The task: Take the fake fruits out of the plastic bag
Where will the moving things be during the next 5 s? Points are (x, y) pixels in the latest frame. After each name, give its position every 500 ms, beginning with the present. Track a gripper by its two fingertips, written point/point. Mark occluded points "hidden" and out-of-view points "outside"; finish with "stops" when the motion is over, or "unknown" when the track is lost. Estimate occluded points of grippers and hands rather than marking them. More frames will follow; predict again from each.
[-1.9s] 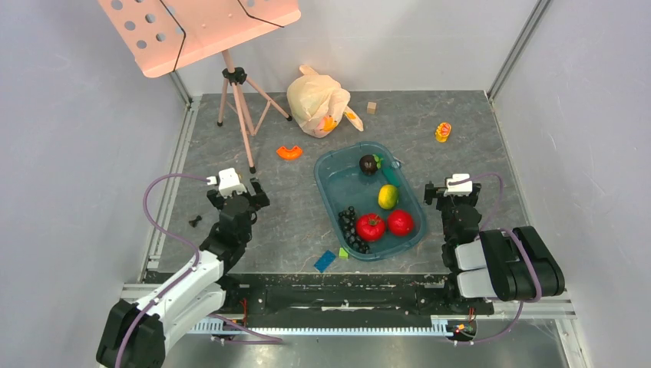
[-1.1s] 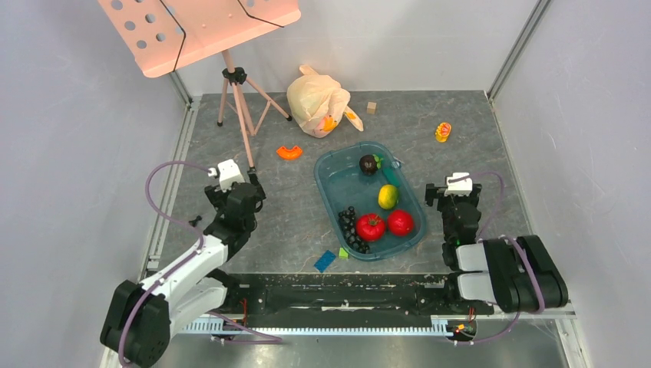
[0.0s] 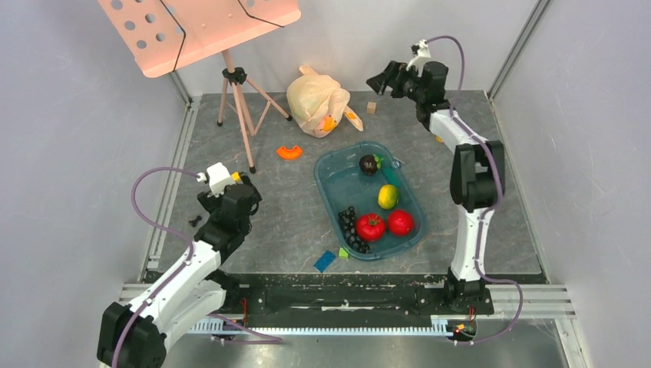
peach plastic bag: (319, 103) (319, 103) (318, 102) (322, 106) (303, 145) (296, 195) (301, 218) (299, 215) stops
red fruit: hidden hidden hidden (341, 117) hidden (314, 199) (312, 197) (303, 192) (299, 189) hidden hidden
orange curved piece: (289, 152) (289, 152) (289, 152) (289, 152) (273, 154) (264, 157) stops
robot's left gripper: (220, 199)/(246, 186) (224, 199)/(250, 188) (225, 200)/(252, 189) (225, 200)/(252, 189) (224, 200)/(251, 188) (234, 191)/(260, 179) (261, 206)/(285, 199) (264, 211)/(289, 203) (268, 211)/(291, 200) (281, 199)/(281, 199) (286, 205)/(286, 205)
robot's right gripper: (367, 83)/(385, 83) (333, 95)/(352, 96) (339, 111)/(340, 111) (332, 90)/(332, 90) (288, 140)/(288, 140) (332, 214)/(332, 214) (341, 229)/(360, 207) (352, 214)/(375, 198) (334, 234)/(353, 218) (317, 243)/(336, 226) (277, 233)/(301, 217)

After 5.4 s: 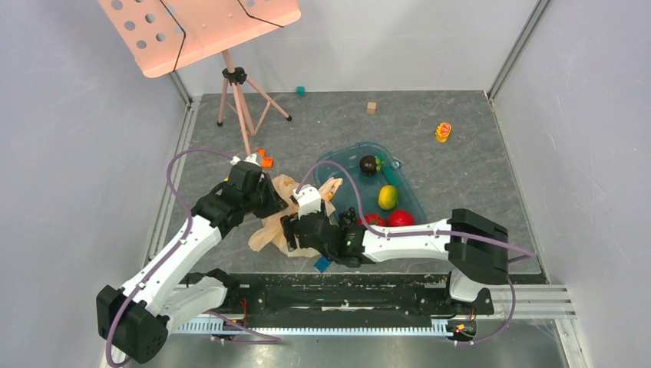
peach plastic bag: (294, 216) (297, 219) (304, 216) (310, 215) (310, 215) (310, 217) (312, 216) (313, 216) stops
teal plastic tub: (370, 200) (370, 200) (382, 194) (393, 188) stops
red tomato: (370, 227) (370, 227) (386, 218) (400, 211) hidden hidden hidden (400, 211) hidden (397, 216) (397, 216)
red apple: (400, 223) (400, 223) (412, 214) (424, 207) (425, 207) (425, 207) (425, 207) (425, 207) (425, 207) (425, 207) hidden
yellow-green mango: (388, 196) (388, 196) (397, 190) (406, 185) stops
dark purple mangosteen: (369, 164) (369, 164) (383, 164) (395, 164) stops
black grape bunch: (352, 230) (352, 230) hidden hidden hidden hidden hidden (379, 218) stops
robot's left gripper: (287, 205)/(287, 205) (285, 205)/(285, 205) (269, 197)/(269, 197) (269, 197)/(269, 197) (273, 197)/(273, 197) (273, 199)/(273, 199) (273, 199)/(273, 199) (277, 200)/(277, 200) (279, 200)/(279, 200) (268, 184)/(292, 185) (292, 185)/(317, 203)
robot's right gripper: (285, 231)/(306, 220) (318, 223)/(318, 223) (352, 214)/(352, 214) (345, 225)/(362, 212) (323, 214)/(333, 190) (320, 208)/(322, 197) (334, 197)/(334, 197) (346, 204)/(346, 204) (364, 203)/(364, 203) (361, 195)/(361, 195) (333, 186)/(333, 186)

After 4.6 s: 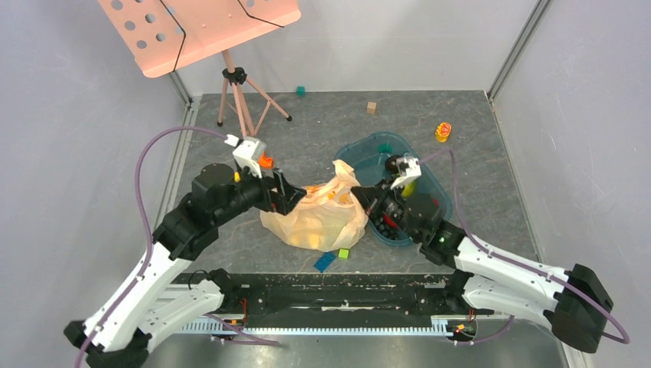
peach plastic bag: (316, 211) (318, 214) (319, 213) (317, 209) (316, 210) (316, 215) (314, 223) stops
red fruit: hidden hidden (327, 204) hidden (325, 204) (330, 202) hidden hidden (330, 222) hidden hidden
robot's left gripper: (281, 182)/(305, 190) (295, 183)/(321, 202) (295, 180)/(310, 191) (278, 175)/(278, 175) (276, 187)/(276, 187) (298, 194)/(298, 194) (303, 200)/(303, 200) (302, 203)/(302, 203) (297, 199)/(297, 200) (275, 167)/(301, 189) (341, 178)/(341, 178)
robot's right gripper: (353, 187)/(353, 187) (331, 189)/(331, 189) (331, 190)/(331, 190) (348, 184)/(348, 184) (356, 187)/(370, 186) (347, 181)/(349, 177) (318, 193)/(320, 192) (313, 200)/(316, 198) (337, 234)/(340, 231) (332, 230)/(335, 228) (333, 225)/(335, 223)

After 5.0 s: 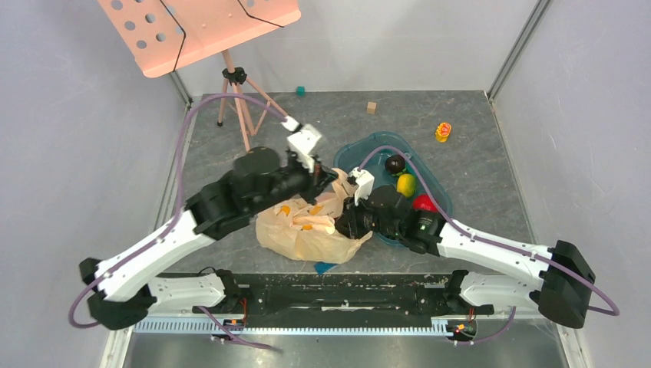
red fruit: hidden (334, 219) hidden hidden hidden hidden (322, 213) stops
robot's left gripper: (338, 174)/(338, 174) (340, 209)/(340, 209) (340, 215)/(340, 215) (319, 224)/(319, 224) (306, 226)/(306, 226) (305, 228)/(305, 228) (302, 232)/(302, 232) (296, 233)/(296, 233) (293, 229)/(293, 229) (297, 227)/(297, 227) (299, 225)/(299, 225)
robot's right gripper: (332, 226)/(335, 224) (340, 220)/(342, 220) (341, 219)/(342, 219) (353, 219)/(355, 219) (349, 216)/(366, 211) (341, 216)/(364, 208) (353, 199)/(353, 199) (366, 183)/(366, 183) (360, 194)/(374, 187) (332, 218)/(335, 212) (309, 234)/(309, 233)

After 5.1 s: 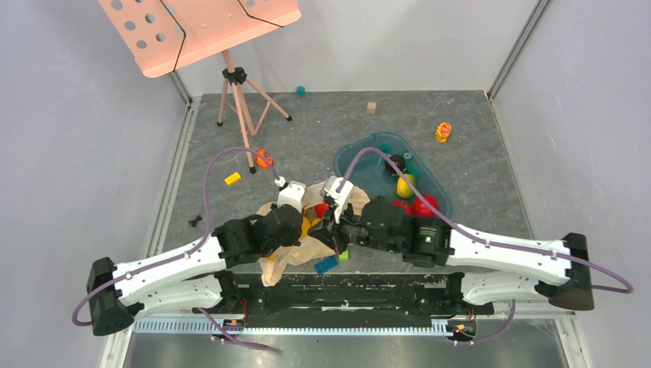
long yellow fruit: (318, 228) hidden (324, 239) (322, 242) (313, 240) (310, 240) (309, 239) (311, 236) (330, 238) (366, 220) (390, 193)
robot's left gripper: (299, 225)/(299, 225) (297, 227)/(297, 227) (298, 234)/(298, 234) (300, 241)/(300, 241) (303, 242)/(303, 242) (302, 244)/(302, 244) (303, 244)/(303, 244) (302, 245)/(302, 245) (297, 239)/(297, 239) (294, 233)/(294, 233) (292, 237)/(292, 237)
robot's right gripper: (308, 230)/(308, 230) (311, 215)/(311, 215) (339, 249)/(340, 248) (333, 258)/(342, 252) (308, 241)/(326, 231) (318, 245)/(336, 235) (318, 242)/(330, 235) (314, 236)/(327, 228) (330, 253)/(340, 242) (364, 233)/(377, 225) (387, 207)/(403, 203)

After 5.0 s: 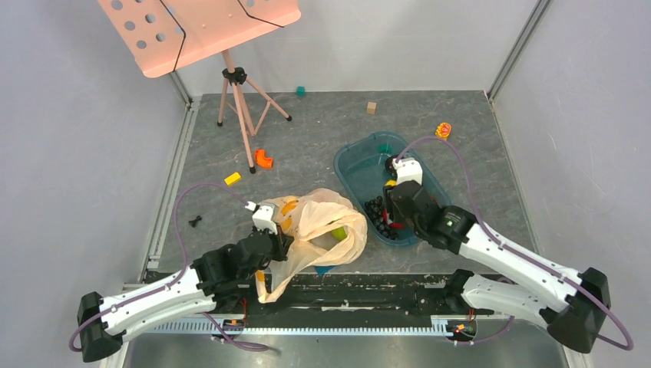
peach plastic bag: (311, 235) (311, 235) (311, 235) (311, 235) (311, 235) (311, 235) (311, 235) (307, 231) (307, 225) (306, 220) (306, 217)
robot's right gripper: (388, 206)/(404, 202) (383, 192)/(397, 187) (378, 191)/(395, 184) (381, 174)/(403, 167) (341, 204)/(358, 190) (304, 269)/(312, 256) (309, 248)/(315, 241) (307, 222)/(315, 216) (315, 212)/(331, 203) (309, 210)/(332, 197) (307, 206)/(329, 195)

